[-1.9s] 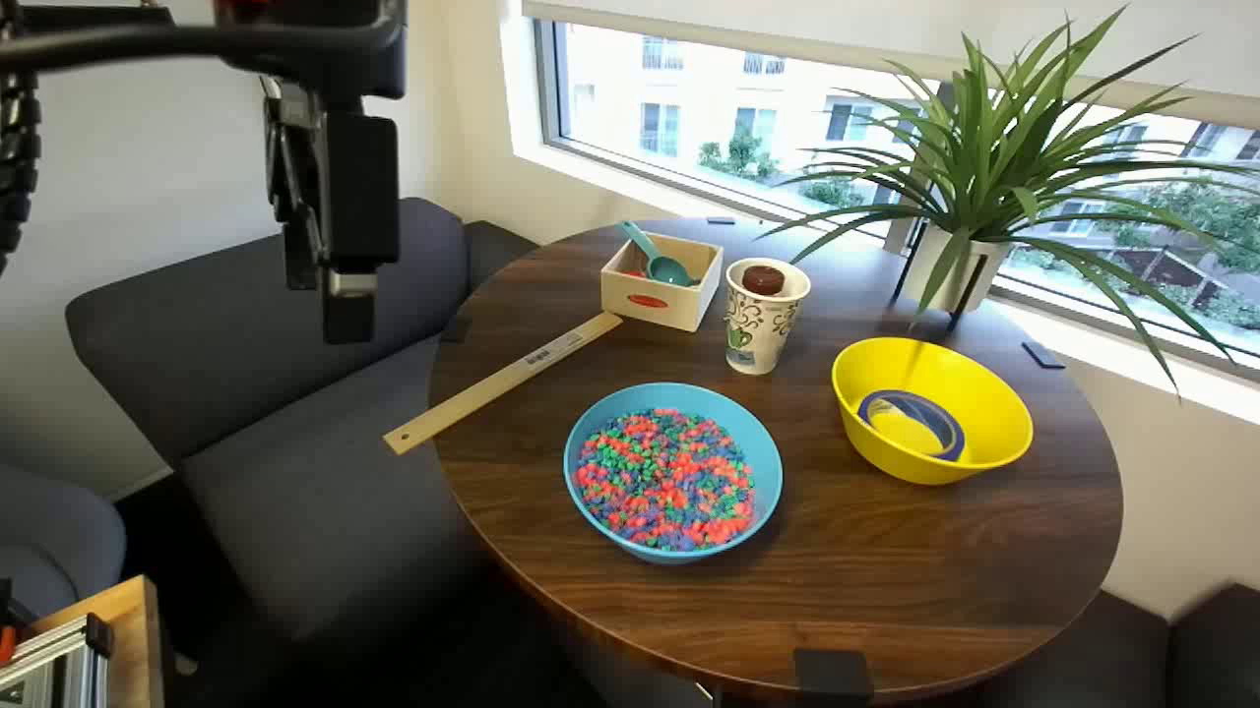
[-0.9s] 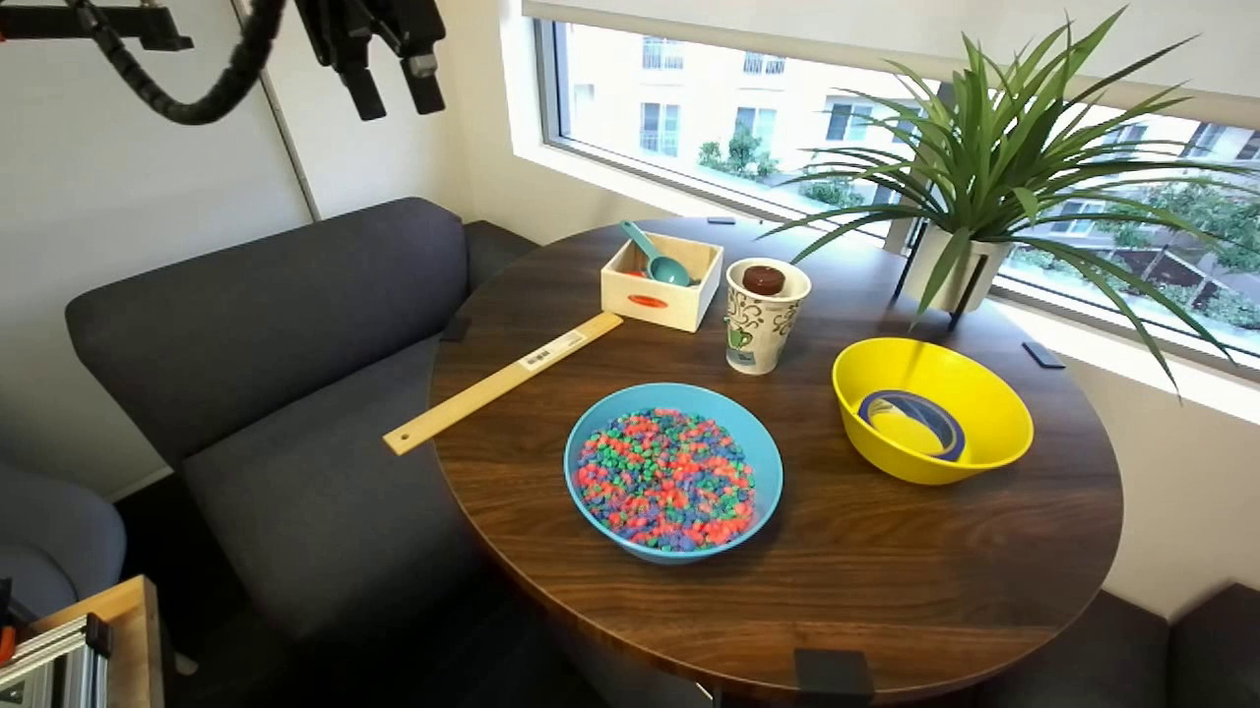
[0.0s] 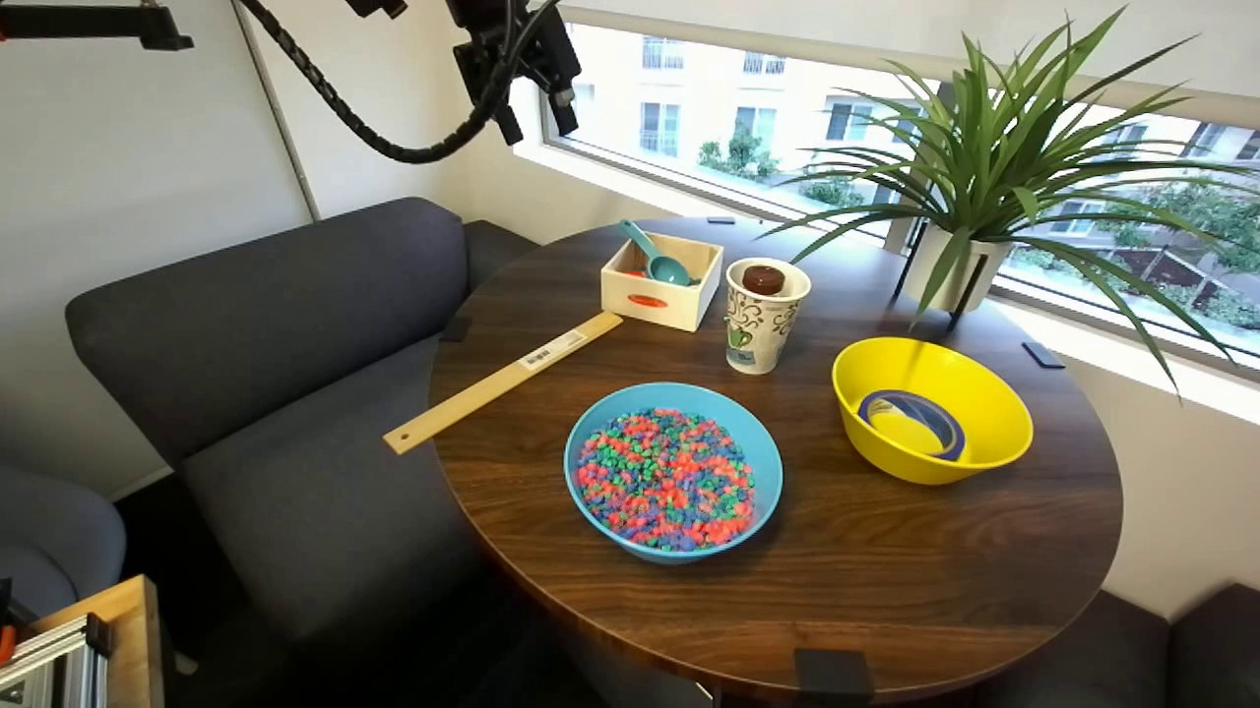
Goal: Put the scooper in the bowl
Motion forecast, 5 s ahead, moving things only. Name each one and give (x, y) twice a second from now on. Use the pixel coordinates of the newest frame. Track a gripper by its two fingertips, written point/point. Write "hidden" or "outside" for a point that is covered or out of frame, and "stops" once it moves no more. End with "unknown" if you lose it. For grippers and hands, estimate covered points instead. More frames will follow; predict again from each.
teal plastic scooper: (658, 260) (658, 260) (658, 260) (658, 260) (658, 260) (658, 260) (658, 260) (658, 260) (661, 254) (663, 224) (686, 191)
gripper: (571, 131)/(520, 142) (603, 184)/(561, 189) (616, 200)/(581, 213) (618, 192)/(588, 219) (619, 193)/(593, 228) (630, 200)/(609, 233) (630, 214)/(618, 232) (629, 218)/(621, 231) (633, 211)/(630, 215) (635, 175)/(633, 178) (678, 128)/(673, 131)

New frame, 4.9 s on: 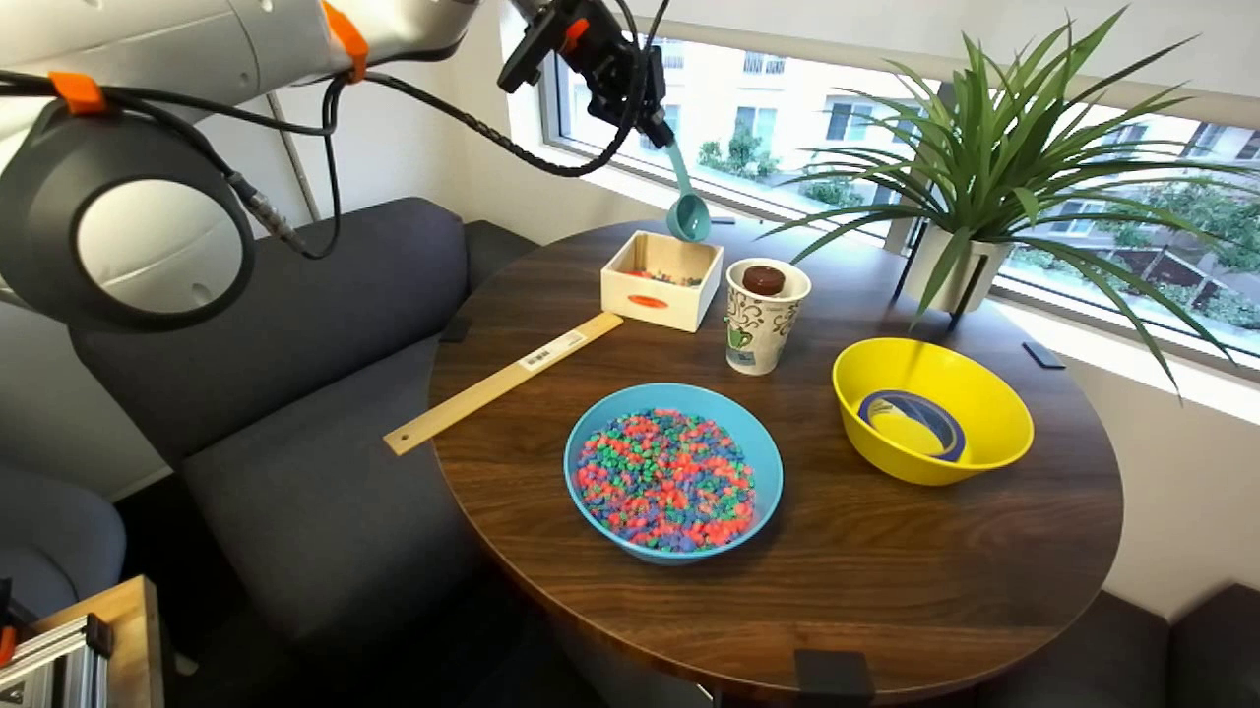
teal plastic scooper: (685, 197) (693, 151) (646, 201) (655, 223) (648, 296) (640, 373) (632, 450) (608, 431) (583, 417) (544, 424) (565, 395)
gripper: (670, 137)/(666, 139) (701, 72)/(695, 73) (679, 113)/(673, 114) (687, 132)/(681, 132) (764, 212)/(758, 211) (767, 280)/(763, 280) (717, 369)/(714, 370) (669, 405)/(667, 405) (675, 330)/(674, 332) (614, 374)/(617, 375) (627, 361)/(633, 364)

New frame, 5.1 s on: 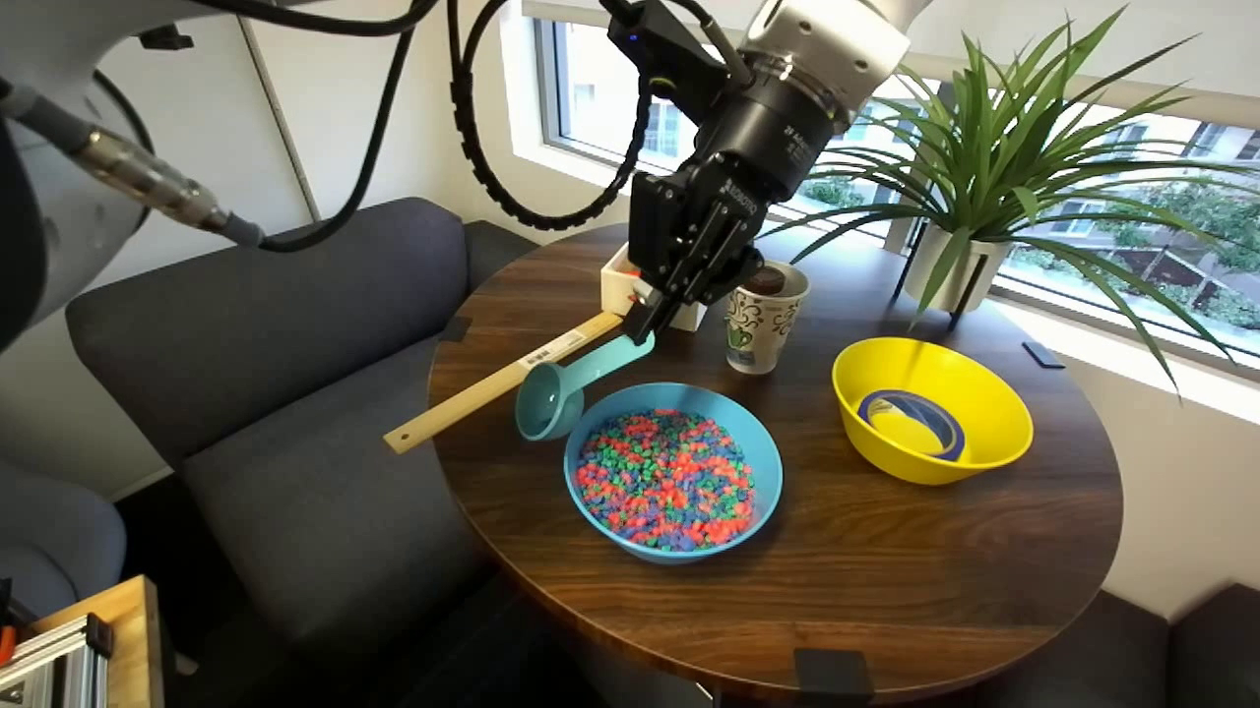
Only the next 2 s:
teal plastic scooper: (575, 385) (604, 365) (626, 395) (626, 417) (648, 433)
gripper: (633, 342)/(640, 344) (654, 317)/(663, 321) (681, 354)/(689, 357) (680, 391)/(688, 395) (698, 405)/(706, 409)

